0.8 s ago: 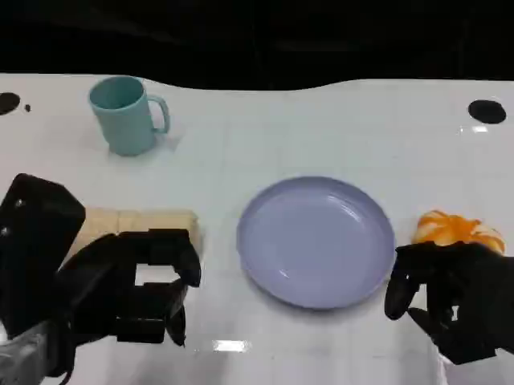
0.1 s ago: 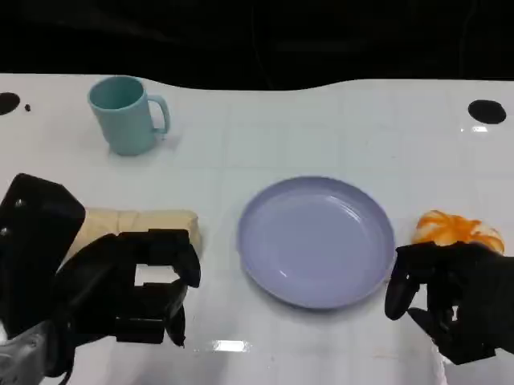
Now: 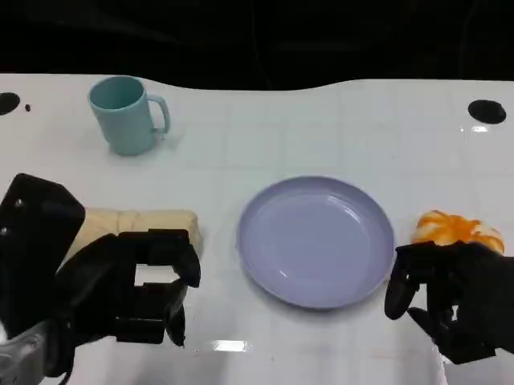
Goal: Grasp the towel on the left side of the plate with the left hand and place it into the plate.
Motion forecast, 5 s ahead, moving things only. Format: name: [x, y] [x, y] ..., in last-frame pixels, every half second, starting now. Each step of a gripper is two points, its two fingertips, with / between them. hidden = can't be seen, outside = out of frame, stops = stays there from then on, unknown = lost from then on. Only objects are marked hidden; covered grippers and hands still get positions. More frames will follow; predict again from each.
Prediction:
rolled beige towel: [125, 236] [125, 236] [125, 236] [125, 236] [124, 238] [123, 241] [121, 244] [126, 231] [141, 205] [211, 182] [279, 200]
left black robot gripper: [184, 283]/[195, 286] [189, 275]/[209, 259] [187, 269]/[213, 231] [156, 270]/[182, 193] [149, 269]/[171, 195] [147, 267]/[166, 208] [145, 265]/[160, 221] [141, 251]/[160, 210] [156, 228]/[173, 185] [225, 208]/[245, 164] [290, 227]/[313, 185]
right black robot gripper: [408, 309]/[391, 318] [405, 308]/[388, 318] [401, 308]/[384, 318] [391, 305]/[374, 315] [392, 305]/[375, 315] [396, 306]/[379, 316] [399, 306]/[382, 317] [400, 307]/[383, 317] [399, 308]/[382, 318] [400, 308]/[383, 318] [402, 312]/[385, 322]

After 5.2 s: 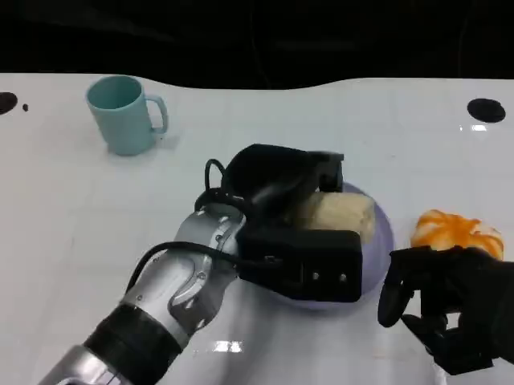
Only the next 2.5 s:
rolled beige towel: [300, 214] [304, 222] [307, 229] [310, 235] stops
left black robot gripper: [309, 241]/[333, 201] [291, 243]/[316, 204] [273, 245]/[299, 207] [248, 246]/[277, 217] [196, 261]/[224, 260] [189, 279]/[206, 282]
right black robot gripper: [402, 315]/[385, 326] [404, 313]/[387, 324] [406, 312]/[390, 322] [407, 310]/[390, 320] [408, 309]/[391, 320] [412, 308]/[395, 318]

